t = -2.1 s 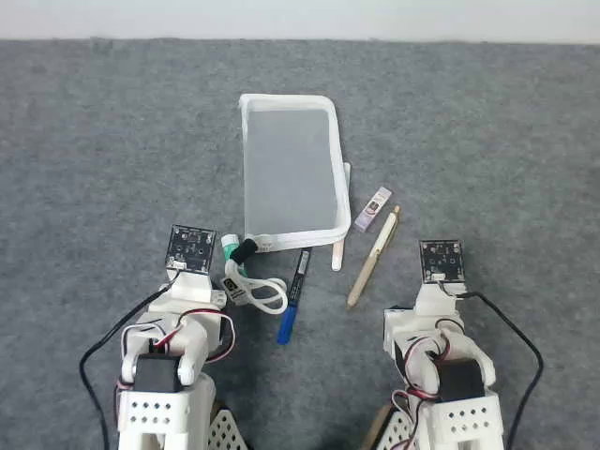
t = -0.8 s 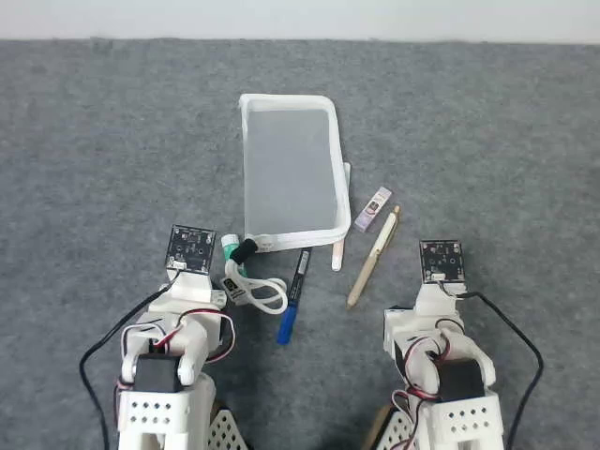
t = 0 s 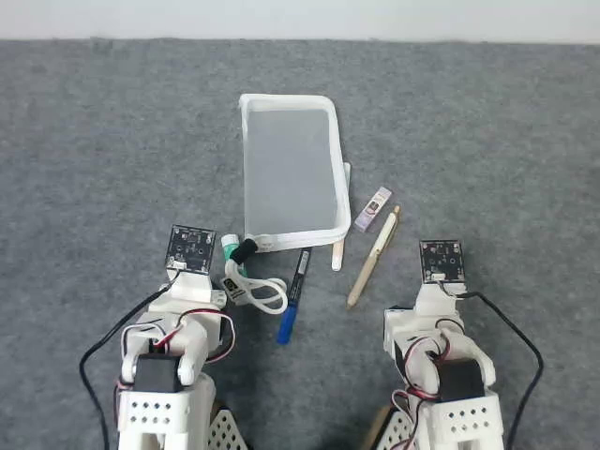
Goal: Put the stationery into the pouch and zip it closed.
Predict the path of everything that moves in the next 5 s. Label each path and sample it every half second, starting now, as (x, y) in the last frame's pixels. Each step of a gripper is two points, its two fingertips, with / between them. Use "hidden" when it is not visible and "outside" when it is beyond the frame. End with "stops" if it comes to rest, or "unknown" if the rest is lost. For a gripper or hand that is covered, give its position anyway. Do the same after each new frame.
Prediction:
white mesh zipper pouch: (292, 175) (292, 175) (292, 175) (292, 175) (292, 175) (292, 175) (292, 175) (292, 174) (293, 170) (299, 169) (306, 167)
left gripper: (190, 285)/(197, 286) (182, 277)/(189, 277) (166, 261)/(174, 261) (140, 262)/(147, 260) (118, 267)/(125, 264) (112, 270)/(118, 267) (112, 270)/(118, 267) (109, 270)/(116, 268) (105, 270)/(116, 267) (126, 261)/(153, 255) (147, 251)/(191, 243)
right gripper: (407, 304)/(414, 304) (407, 304)/(414, 304) (407, 304)/(414, 304) (404, 289)/(412, 289) (387, 265)/(395, 263) (326, 249)/(338, 241) (248, 263)/(271, 244) (245, 284)/(267, 265) (253, 278)/(259, 272) (259, 273)/(266, 266) (265, 268)/(273, 261)

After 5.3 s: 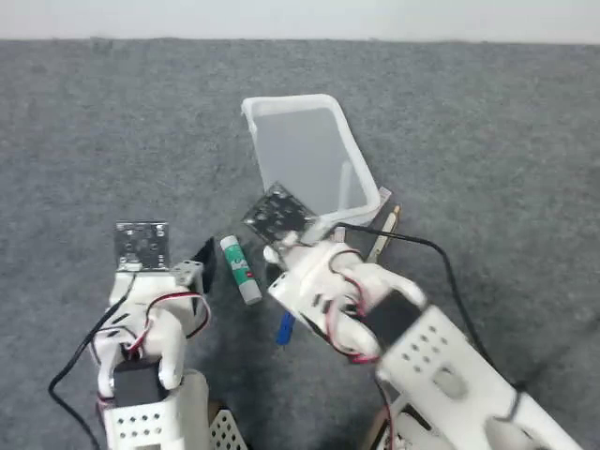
white mesh zipper pouch: (309, 166) (311, 168) (310, 172) (299, 176) (283, 176) (270, 180) (264, 182) (262, 183) (256, 183) stops
left gripper: (159, 246)/(213, 236) (183, 229)/(248, 232) (202, 218)/(269, 230) (209, 215)/(258, 228) (212, 214)/(227, 220) (201, 217)/(208, 221) (192, 219)/(198, 223) (190, 219)/(197, 223) (183, 222)/(190, 225) (178, 223)/(186, 228) (178, 224)/(186, 229)
right gripper: (269, 264)/(277, 258) (274, 252)/(283, 244) (269, 249)/(281, 241) (263, 256)/(275, 248) (272, 257)/(283, 248) (296, 242)/(304, 236) (303, 246)/(313, 231) (263, 280)/(285, 256) (243, 294)/(268, 270) (248, 292)/(266, 274) (258, 290)/(266, 282)

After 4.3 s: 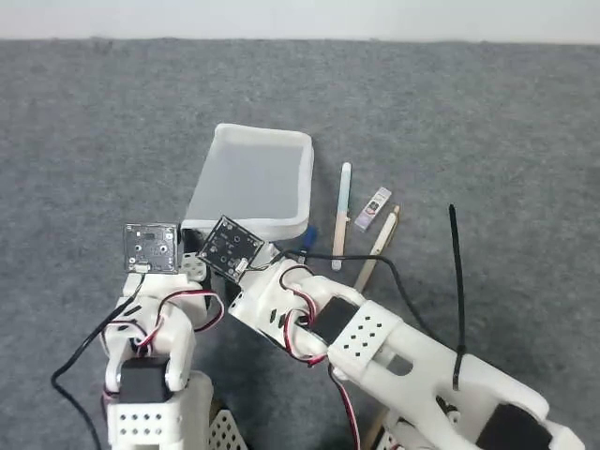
white mesh zipper pouch: (252, 184) (252, 184) (252, 185) (250, 183) (246, 180) (240, 178) (239, 180) (250, 184) (252, 194) (250, 206) (250, 207)
left gripper: (178, 223)/(186, 228) (178, 224)/(186, 228) (178, 224)/(186, 229) (179, 224)/(186, 228) (181, 223)/(188, 227) (178, 223)/(185, 226) (173, 223)/(184, 226) (170, 219)/(220, 218) (177, 218)/(213, 224) (186, 219)/(191, 233) (186, 219)/(191, 233)
right gripper: (244, 292)/(266, 271) (254, 291)/(266, 279) (266, 284)/(273, 278) (294, 265)/(301, 260) (340, 236)/(348, 232) (369, 212)/(377, 209) (368, 203)/(379, 200) (349, 219)/(363, 213) (346, 225)/(370, 213) (349, 228)/(383, 209) (352, 217)/(387, 202)

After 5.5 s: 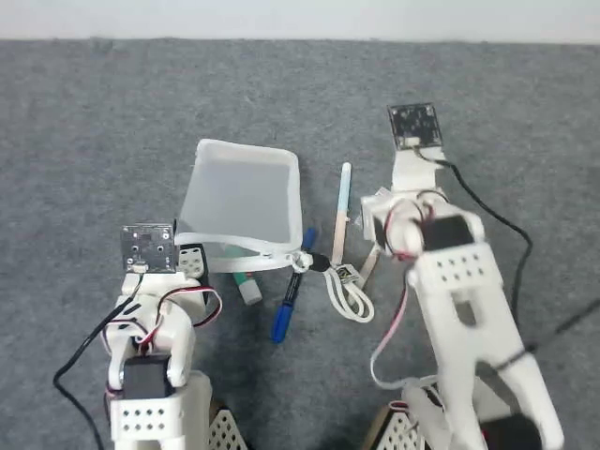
white mesh zipper pouch: (243, 208) (243, 208) (243, 208) (238, 208) (229, 208) (220, 208) (229, 196) (247, 192) (244, 194) (240, 194) (234, 192)
lavender eraser: (373, 209) (373, 209) (373, 209) (374, 211) (375, 213) (377, 216) (377, 216) (381, 213) (378, 203) (359, 190) (338, 174)
left gripper: (175, 219)/(182, 233) (175, 219)/(182, 233) (175, 219)/(182, 233) (170, 218)/(176, 230) (161, 215)/(167, 227) (152, 213)/(158, 223) (156, 194)/(163, 207) (173, 178)/(179, 187) (172, 180)/(179, 186) (168, 181)/(175, 186) (162, 180)/(169, 185)
right gripper: (368, 212)/(401, 206) (361, 206)/(394, 206) (360, 206)/(390, 208) (361, 206)/(387, 208) (365, 207)/(386, 208) (368, 208)/(385, 208) (369, 209)/(386, 209) (372, 203)/(389, 203) (369, 195)/(387, 192) (351, 196)/(369, 190) (327, 181)/(349, 172)

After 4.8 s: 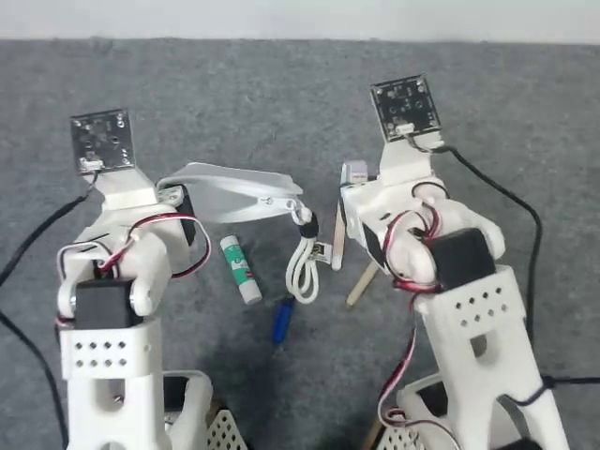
lavender eraser: (357, 180) (309, 166) (277, 150) (246, 159) (242, 161) (238, 163) (234, 162) (234, 168) (231, 175) (226, 179) (225, 181)
right gripper: (347, 188)/(367, 179) (298, 171)/(322, 160) (265, 157)/(291, 143) (235, 166)/(259, 152) (232, 168)/(255, 155) (229, 169)/(250, 157) (225, 168)/(246, 156) (225, 175)/(244, 160) (228, 183)/(248, 163) (230, 187)/(252, 162) (247, 193)/(272, 167)

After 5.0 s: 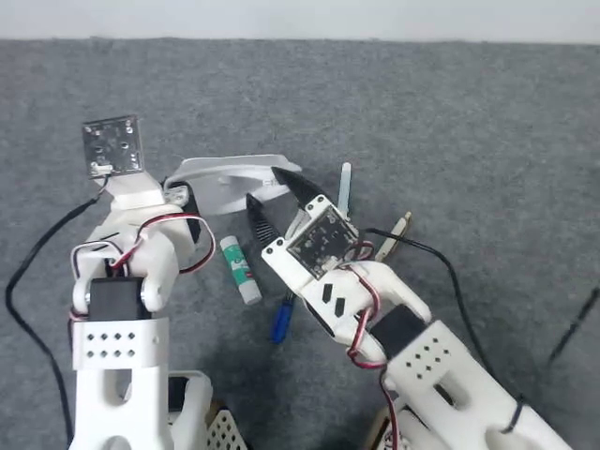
beige and gold pen: (379, 259) (379, 259) (379, 259) (379, 259) (379, 259) (379, 259) (388, 259) (391, 259) (381, 258) (372, 265) (369, 278)
right gripper: (247, 193)/(272, 167) (285, 188)/(313, 161) (362, 166)/(394, 156) (377, 208)/(412, 207) (386, 227)/(418, 233) (388, 228)/(413, 235) (394, 226)/(411, 231) (398, 223)/(410, 227) (386, 221)/(397, 224) (375, 225)/(385, 227) (369, 232)/(380, 233)

